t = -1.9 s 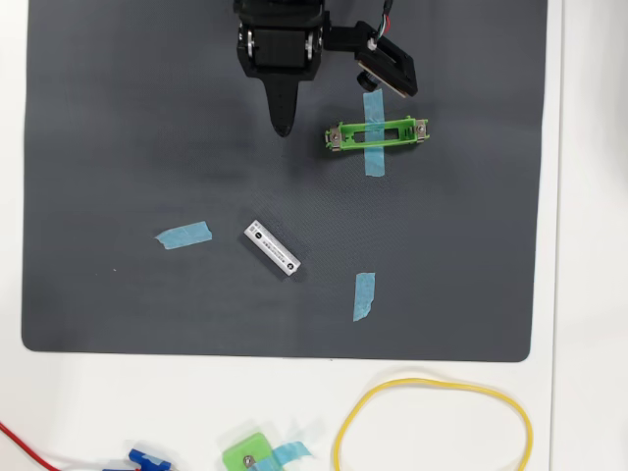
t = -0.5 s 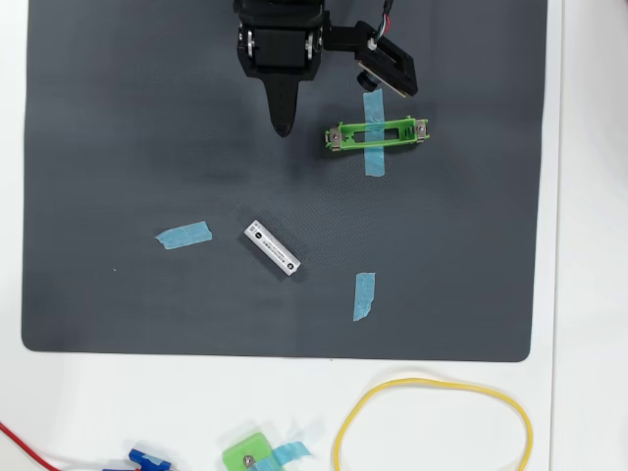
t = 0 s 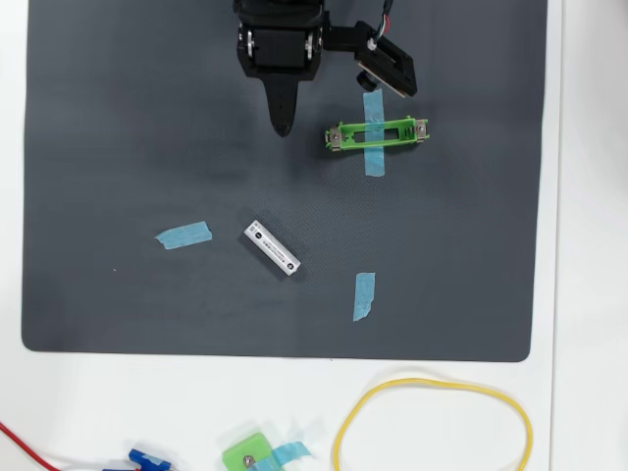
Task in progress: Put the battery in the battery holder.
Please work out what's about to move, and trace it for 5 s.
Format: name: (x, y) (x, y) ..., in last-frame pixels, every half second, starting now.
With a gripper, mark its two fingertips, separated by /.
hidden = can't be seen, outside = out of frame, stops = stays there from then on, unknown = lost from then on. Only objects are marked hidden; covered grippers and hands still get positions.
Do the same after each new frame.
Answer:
gripper: (286, 145)/(286, 145) (287, 160)/(287, 160) (244, 180)/(244, 180) (239, 196)/(285, 157) (295, 208)/(337, 167) (300, 212)/(342, 171) (296, 216)/(338, 177) (289, 225)/(332, 187) (289, 214)/(331, 176) (289, 216)/(331, 179) (286, 219)/(327, 181)

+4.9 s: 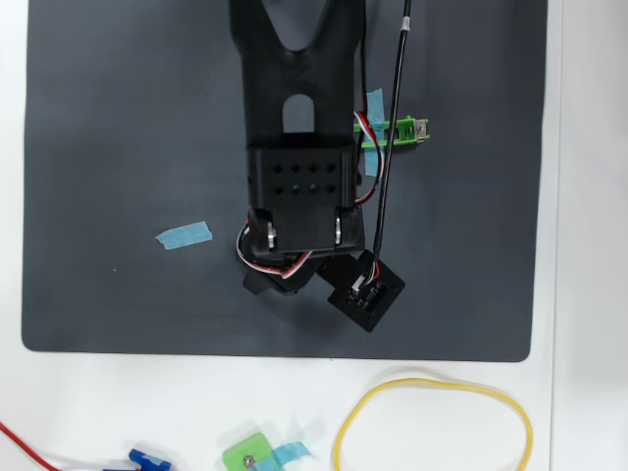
white AA battery: hidden hidden hidden hidden (387, 150) (389, 139) (388, 133) stops
gripper: (287, 219)/(328, 180) (284, 217)/(326, 179) (283, 200)/(288, 195) (346, 183)/(348, 175) (387, 136)/(387, 127) (379, 123)/(379, 115) (384, 120)/(384, 112) (376, 113)/(376, 104) (382, 124)/(382, 116) (382, 124)/(382, 116) (379, 119)/(379, 111)

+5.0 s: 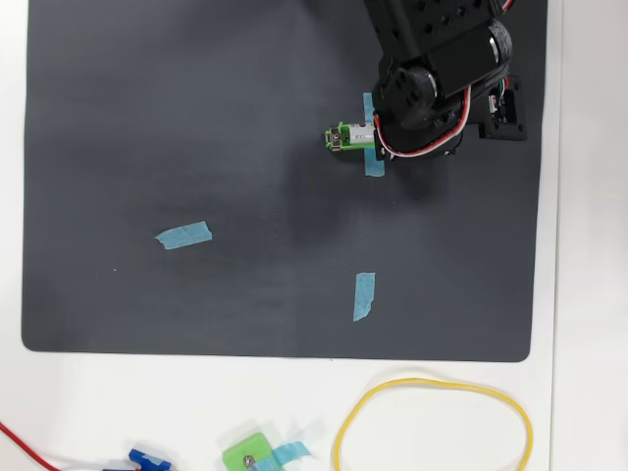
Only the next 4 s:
gripper: (379, 119)/(379, 111) (383, 117)/(382, 109) (383, 117)/(382, 108) (378, 111)/(378, 108) (375, 106)/(375, 106) (375, 106)/(375, 106) (371, 103)/(371, 103) (288, 165)/(288, 165) (287, 142)/(287, 142)

